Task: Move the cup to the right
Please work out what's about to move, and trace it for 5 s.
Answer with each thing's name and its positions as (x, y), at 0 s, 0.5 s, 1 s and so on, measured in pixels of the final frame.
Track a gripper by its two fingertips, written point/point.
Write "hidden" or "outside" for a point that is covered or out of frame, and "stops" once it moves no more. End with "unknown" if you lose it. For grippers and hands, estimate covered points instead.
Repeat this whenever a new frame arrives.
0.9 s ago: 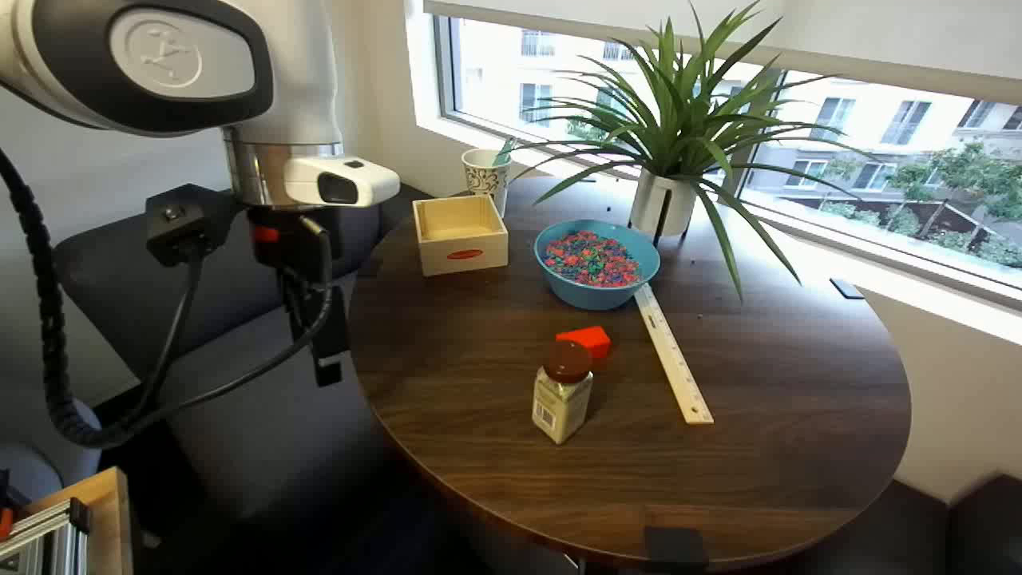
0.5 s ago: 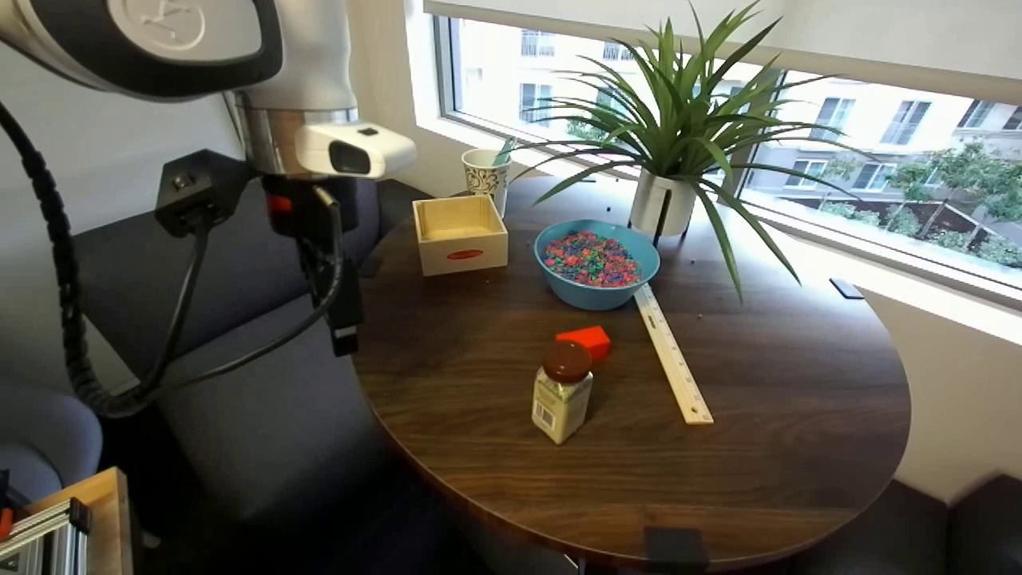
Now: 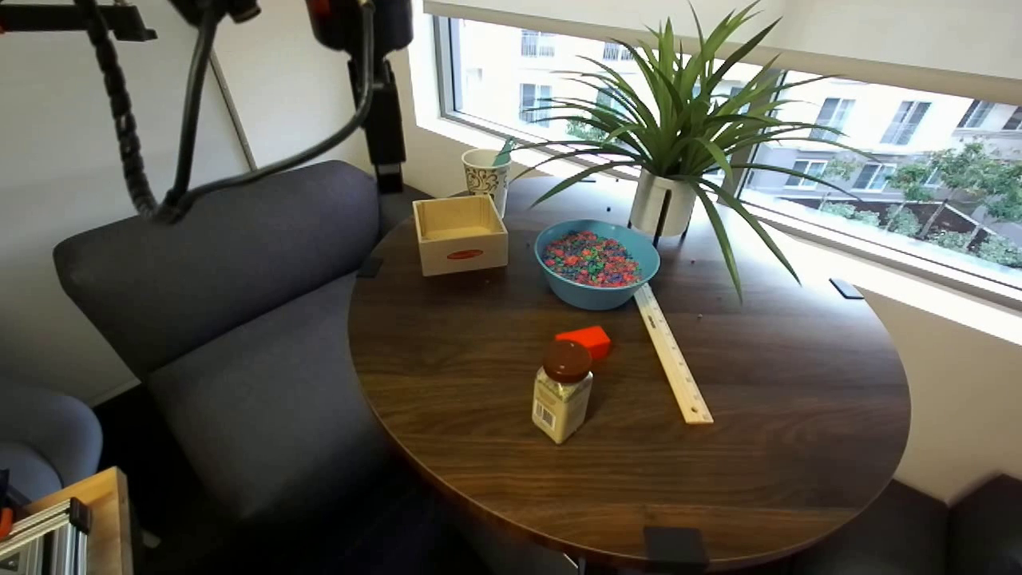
patterned paper cup: (487, 184) (487, 184) (487, 184) (487, 184) (487, 184) (487, 184) (482, 163) (476, 140) (463, 100) (465, 113) (459, 122)
teal plastic utensil: (500, 157) (500, 157) (500, 157) (500, 157) (500, 157) (500, 157) (498, 136) (495, 113) (486, 68) (492, 84) (487, 92)
gripper: (394, 193)/(383, 148) (427, 150)/(416, 110) (431, 139)/(441, 102) (437, 153)/(462, 127) (449, 169)/(470, 145) (468, 180)/(481, 162) (484, 180)/(486, 177) (476, 140)/(476, 139) (453, 86)/(454, 85) (452, 104)/(453, 103) (452, 105)/(453, 104)

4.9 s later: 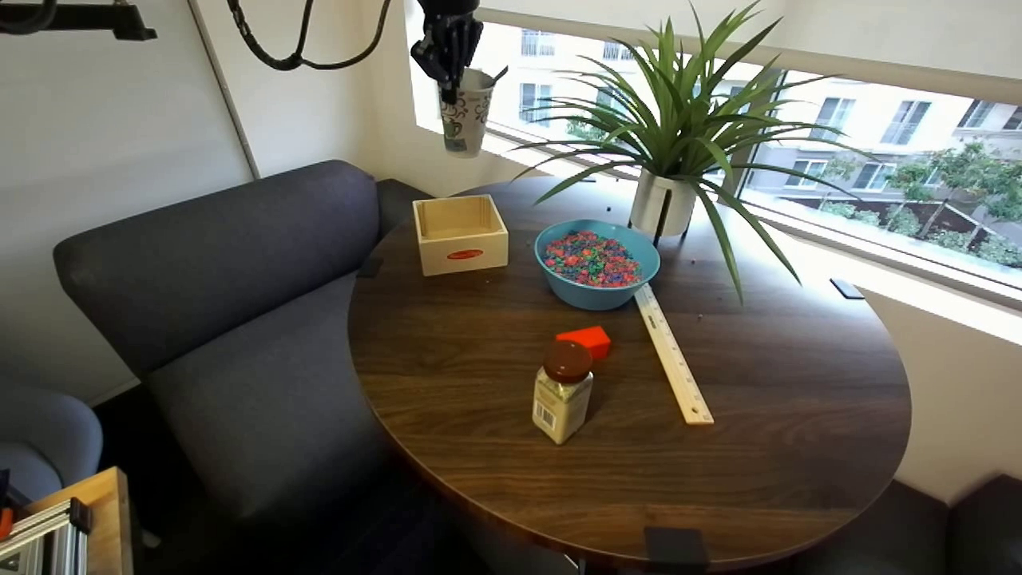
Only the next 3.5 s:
patterned paper cup: (465, 112) (442, 150) (425, 186) (437, 207) (449, 228) (451, 245) (443, 256) (436, 267)
teal plastic utensil: (492, 83) (473, 116) (458, 148) (468, 170) (478, 191) (480, 210) (471, 226) (463, 241)
gripper: (452, 103)/(453, 102) (453, 115)/(454, 114) (404, 186)/(405, 185) (404, 230)/(406, 228) (426, 238)/(428, 236) (427, 252)/(429, 251) (413, 271)/(430, 260) (356, 241)/(405, 203)

